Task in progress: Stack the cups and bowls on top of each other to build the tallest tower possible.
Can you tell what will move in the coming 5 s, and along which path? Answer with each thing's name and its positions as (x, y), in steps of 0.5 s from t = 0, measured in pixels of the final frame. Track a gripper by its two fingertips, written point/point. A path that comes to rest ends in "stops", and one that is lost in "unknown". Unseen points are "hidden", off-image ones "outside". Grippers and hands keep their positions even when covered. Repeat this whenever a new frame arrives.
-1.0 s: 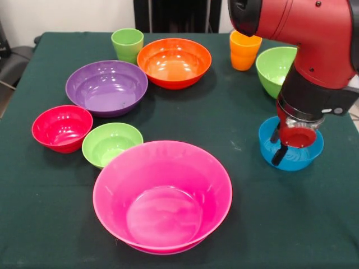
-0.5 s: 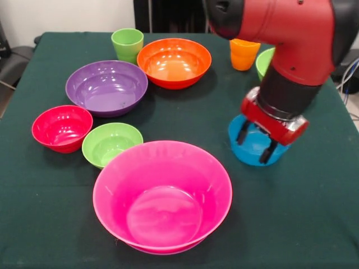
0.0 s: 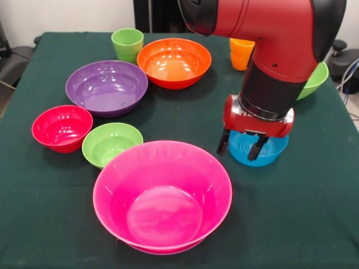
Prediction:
robot gripper: (220, 154)/(251, 159) (231, 154)/(260, 157) (243, 145)/(274, 151) (268, 128)/(297, 142) (284, 114)/(307, 135) (276, 108)/(296, 129) (271, 92)/(286, 112) (278, 69)/(287, 90) (283, 66)/(287, 86) (274, 64)/(275, 84) (268, 68)/(268, 88)

